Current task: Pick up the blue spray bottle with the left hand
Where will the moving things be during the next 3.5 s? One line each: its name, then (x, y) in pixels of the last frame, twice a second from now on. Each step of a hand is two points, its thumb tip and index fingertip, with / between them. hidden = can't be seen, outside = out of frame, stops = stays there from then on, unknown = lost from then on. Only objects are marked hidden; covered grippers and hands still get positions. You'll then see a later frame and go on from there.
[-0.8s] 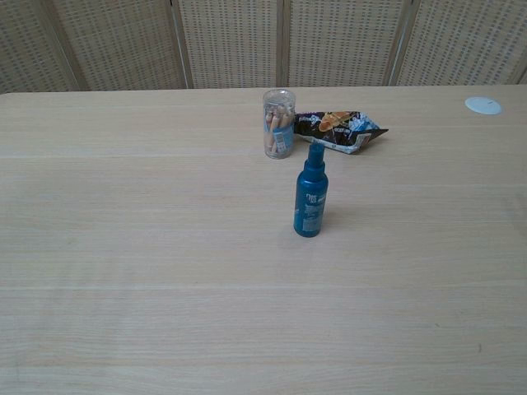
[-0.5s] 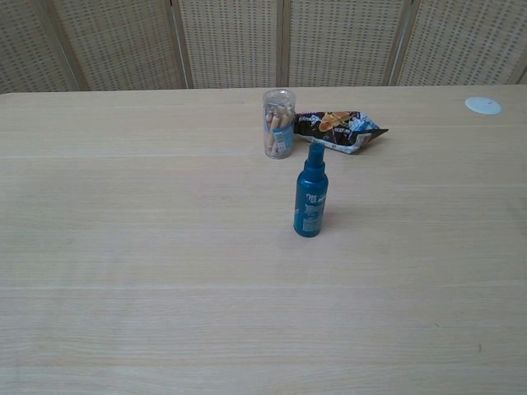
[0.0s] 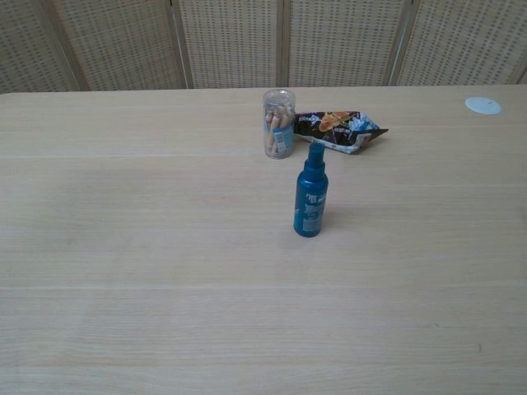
blue spray bottle: (310, 194) (310, 194) (310, 194) (310, 194) (311, 195) (303, 184) (281, 144) (257, 77)
left robot hand: outside (89, 146)/(133, 65) (190, 168)/(217, 94) (269, 188)/(282, 122) (306, 190)/(310, 141) (306, 165)/(306, 136) (275, 121)/(270, 96) (245, 49)/(236, 24)

